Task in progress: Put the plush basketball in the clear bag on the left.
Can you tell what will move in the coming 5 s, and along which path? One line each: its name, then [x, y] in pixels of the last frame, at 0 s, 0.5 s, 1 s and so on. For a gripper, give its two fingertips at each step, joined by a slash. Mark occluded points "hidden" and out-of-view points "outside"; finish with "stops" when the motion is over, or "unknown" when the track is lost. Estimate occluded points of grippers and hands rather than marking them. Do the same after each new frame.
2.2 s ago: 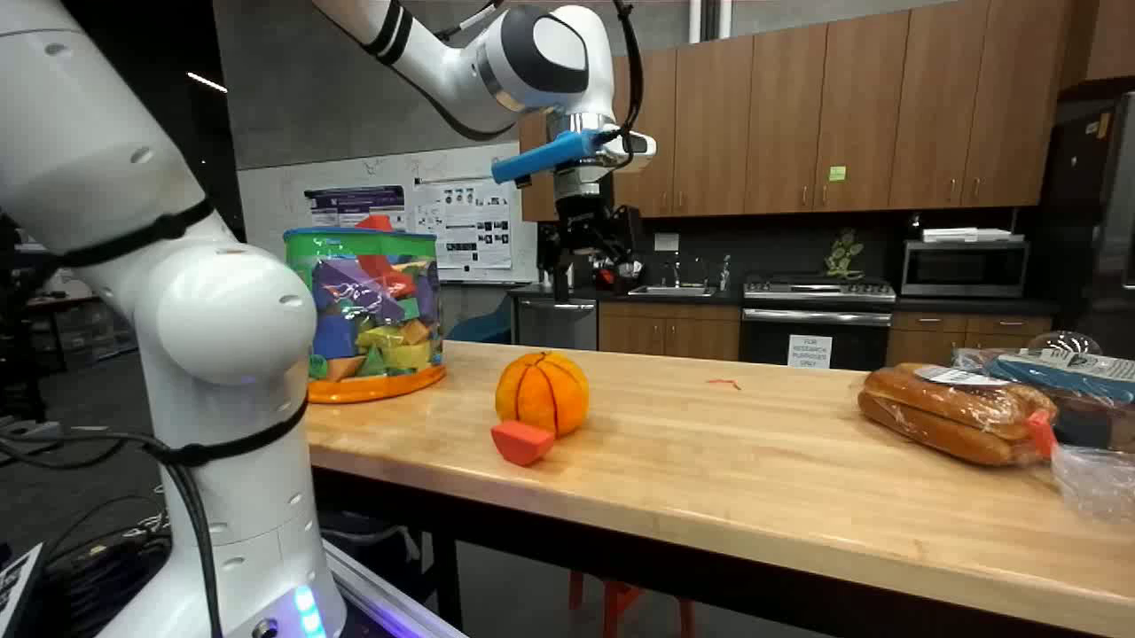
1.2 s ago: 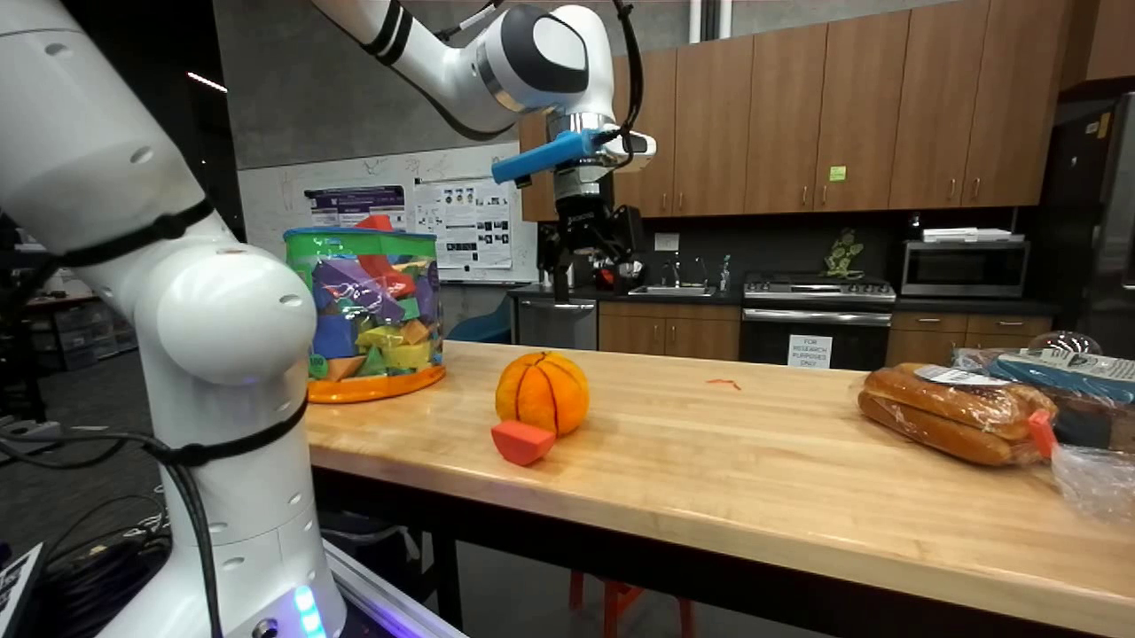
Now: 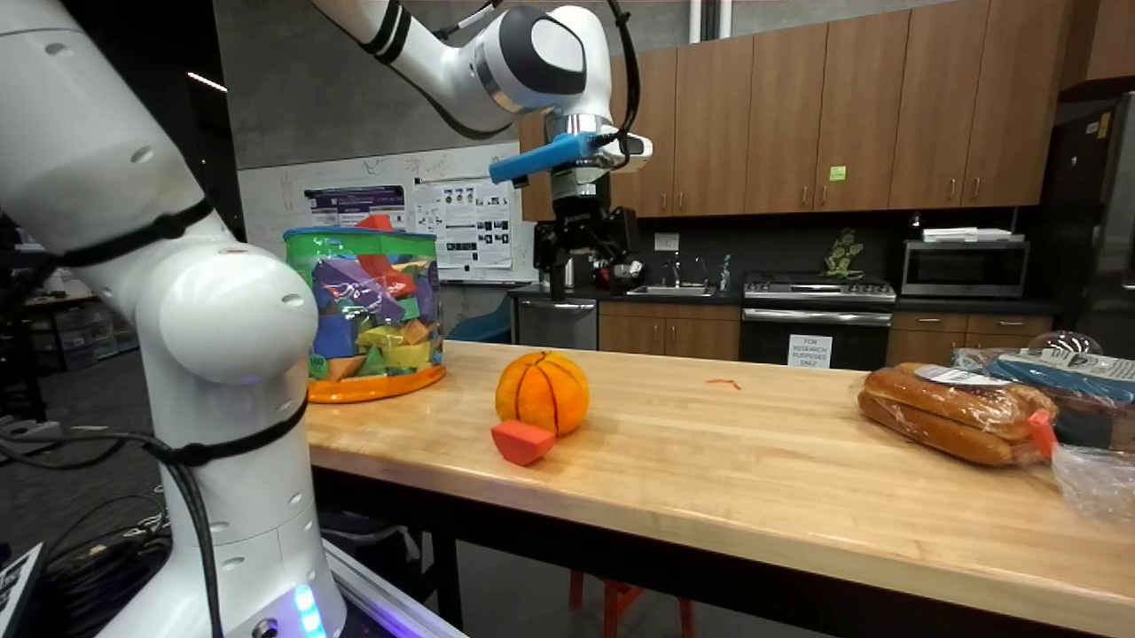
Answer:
orange plush basketball: [541, 395] [541, 395] [541, 395] [541, 395] [541, 395] [541, 395] [541, 395] [540, 397] [542, 401] [558, 394] [586, 355]
gripper: [615, 299]/[560, 303] [587, 297]/[535, 294] [576, 310]/[523, 304] [572, 326]/[519, 319] [580, 335]/[529, 329] [565, 355]/[515, 347] [560, 364]/[510, 355] [551, 384]/[500, 374] [553, 393]/[505, 385] [557, 395]/[534, 392] [587, 354]/[575, 354]

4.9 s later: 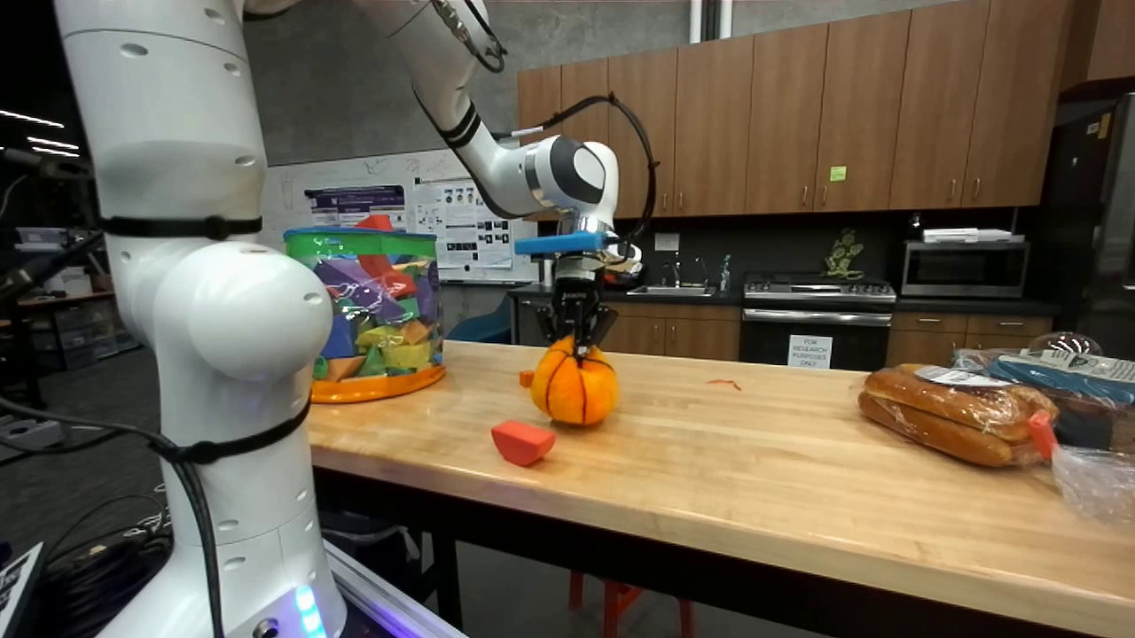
orange plush basketball: [575, 383] [618, 280] [616, 146] [553, 85] [472, 87] [405, 118] [362, 156] [342, 177] [339, 181] [340, 181] [345, 190]
gripper: [574, 373]/[561, 372] [615, 275]/[603, 277] [614, 131]/[601, 137] [546, 70]/[535, 78] [470, 74]/[461, 82] [407, 108]/[398, 113] [368, 147]/[361, 151] [347, 166]/[337, 172] [349, 165]/[336, 172] [349, 165]/[336, 173] [353, 172]/[332, 183]

